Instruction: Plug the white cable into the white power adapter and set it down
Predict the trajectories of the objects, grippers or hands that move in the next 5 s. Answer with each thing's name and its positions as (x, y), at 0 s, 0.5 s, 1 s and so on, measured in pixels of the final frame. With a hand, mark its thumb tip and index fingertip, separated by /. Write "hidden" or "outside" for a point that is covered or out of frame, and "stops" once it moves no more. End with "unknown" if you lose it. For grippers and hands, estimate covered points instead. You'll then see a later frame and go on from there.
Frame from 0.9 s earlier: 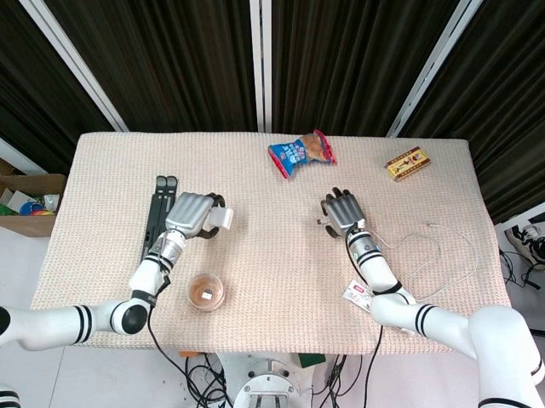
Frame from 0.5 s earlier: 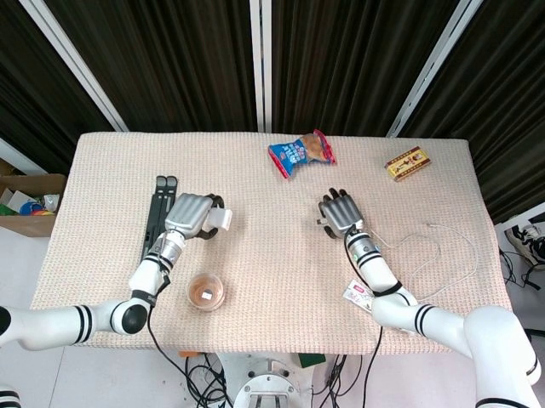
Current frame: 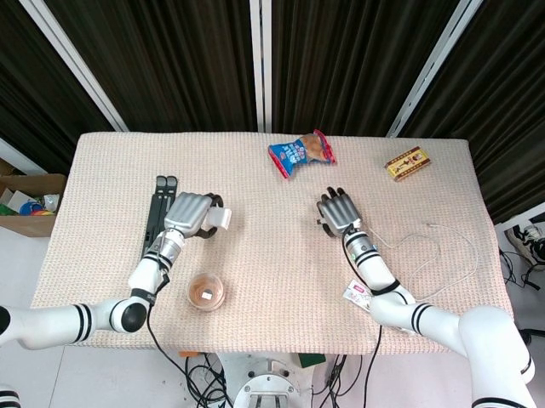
white power adapter: (220, 218) (220, 218) (220, 211) (227, 206) (235, 205) (239, 205) stops
white cable: (420, 248) (420, 248) (421, 247) (416, 246) (402, 246) (392, 249) (386, 252) (383, 252) (380, 253) stops
left robot hand: (215, 229)/(221, 205) (215, 229)/(221, 205) (216, 223)/(221, 198) (222, 218)/(228, 193) (231, 218)/(237, 192) (236, 218)/(241, 192) stops
right robot hand: (323, 224)/(321, 215) (324, 224)/(322, 215) (326, 219)/(325, 210) (321, 219)/(321, 210) (297, 218)/(297, 209) (278, 215)/(278, 207) (267, 214)/(266, 205) (262, 215)/(261, 206) (259, 215)/(258, 206) (256, 214)/(256, 205) (255, 214)/(253, 206)

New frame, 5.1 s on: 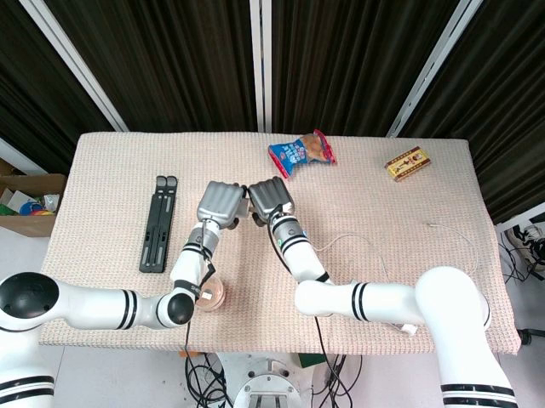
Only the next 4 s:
left robot hand: (237, 220)/(244, 195) (236, 221)/(244, 196) (237, 221)/(244, 196) (237, 221)/(245, 196) (238, 222)/(246, 196) (238, 223)/(246, 197) (237, 222)/(245, 197) (234, 223)/(243, 197) (219, 220)/(228, 187)
right robot hand: (255, 214)/(253, 206) (253, 216)/(252, 207) (258, 215)/(256, 205) (259, 214)/(258, 205) (258, 215)/(258, 206) (256, 216)/(255, 207) (263, 225)/(252, 183) (284, 228)/(273, 174) (344, 230)/(344, 173)

